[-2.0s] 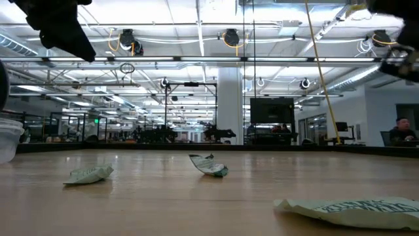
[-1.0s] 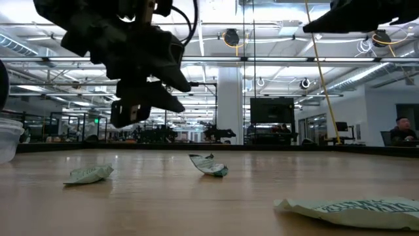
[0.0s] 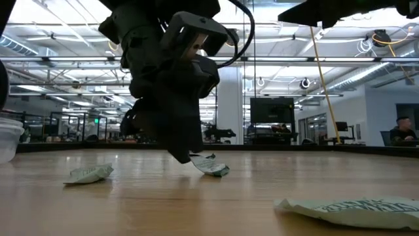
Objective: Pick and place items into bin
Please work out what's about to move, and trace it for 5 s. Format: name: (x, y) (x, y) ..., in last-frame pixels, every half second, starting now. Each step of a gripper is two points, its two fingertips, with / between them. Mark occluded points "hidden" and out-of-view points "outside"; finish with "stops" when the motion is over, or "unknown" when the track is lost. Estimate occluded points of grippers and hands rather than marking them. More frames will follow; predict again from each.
crumpled pale green packet: (209, 166) (209, 166) (211, 167) (173, 146) (88, 97) (21, 80) hidden hidden hidden hidden hidden
robot's left gripper: (188, 159)/(198, 149) (190, 162)/(200, 151) (191, 170)/(197, 162) (172, 158)/(172, 158) (66, 83)/(65, 82) outside outside outside outside (71, 60)/(69, 52) (150, 35)/(150, 29)
robot's right gripper: (285, 16)/(286, 15) (284, 15)/(286, 14) (285, 20)/(286, 20) (285, 23)/(286, 23) (286, 27)/(287, 27) (288, 36)/(288, 36) (288, 38)/(289, 38) (288, 38)/(289, 38) (288, 39)/(288, 39) (278, 28)/(275, 30) (333, 14)/(325, 22)

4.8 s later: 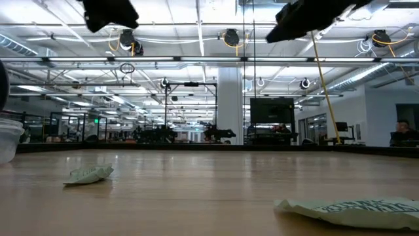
robot's left gripper: (138, 27)/(138, 19) (157, 52)/(157, 49) (167, 55)/(169, 52) (181, 42)/(183, 39) stops
robot's right gripper: (286, 35)/(281, 39) outside outside outside outside outside outside outside outside outside outside

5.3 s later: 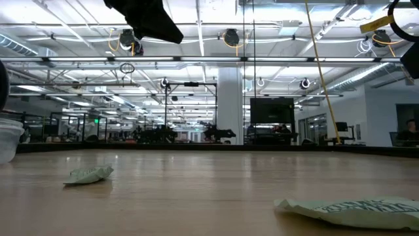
pale green printed packet: (89, 175) (89, 175) (89, 175) (89, 175) (92, 175) (98, 175) (97, 175) (97, 175) (97, 173) (92, 163) (68, 127)
robot's left gripper: (182, 41)/(183, 38) (171, 46)/(170, 39) (121, 131)/(114, 126) (111, 136)/(100, 131) (114, 166)/(104, 162) (108, 163)/(98, 158) (97, 167)/(86, 163) (82, 172)/(67, 168) (81, 176)/(67, 173) (84, 170)/(84, 170) (58, 120)/(58, 120)
robot's right gripper: outside outside outside outside outside (283, 18)/(283, 20) (280, 27)/(280, 28) stops

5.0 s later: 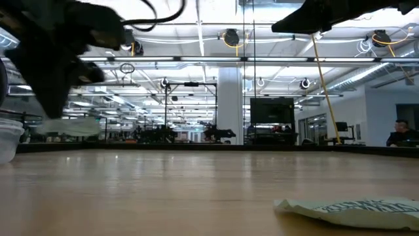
pale green printed packet: (68, 127) (7, 110) hidden hidden hidden hidden hidden hidden hidden hidden hidden
pale green printed packet: (357, 213) (357, 213) (357, 213) (357, 213) (357, 213) (357, 213) (357, 213) (354, 211) (343, 205) (314, 190) (291, 178)
robot's left gripper: (58, 120)/(58, 120) outside outside outside outside (116, 13)/(115, 12) (134, 10)/(134, 10) outside outside stops
robot's right gripper: (280, 28)/(280, 28) (282, 35)/(282, 35) (282, 35)/(282, 36) (282, 35)/(282, 35) (285, 16)/(282, 17) (315, 60)/(299, 70) (334, 52)/(298, 71) (358, 89)/(307, 105) (376, 174)/(323, 166) (326, 182)/(301, 176) (303, 130)/(295, 130)

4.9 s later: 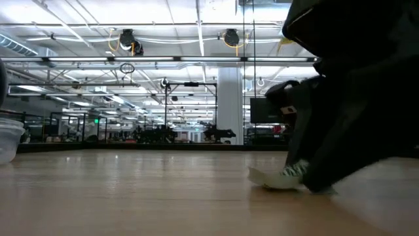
robot's left gripper: outside outside outside outside outside (154, 10)/(154, 9) (138, 2)/(138, 1) outside (74, 13)/(74, 11) (87, 15)/(86, 13) (97, 35)/(96, 32)
robot's right gripper: (309, 156)/(298, 154) (379, 62)/(373, 66) outside outside outside outside outside/(387, 4) outside outside outside outside

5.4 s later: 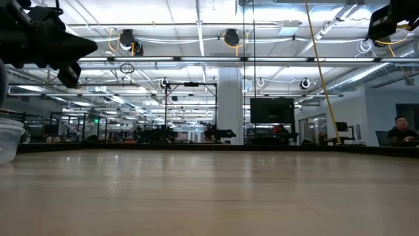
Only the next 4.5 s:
robot's left gripper: (97, 45)/(95, 43) (97, 54)/(95, 53) stops
robot's right gripper: outside outside/(390, 5) (381, 38)/(363, 44) (393, 49)/(370, 55) stops

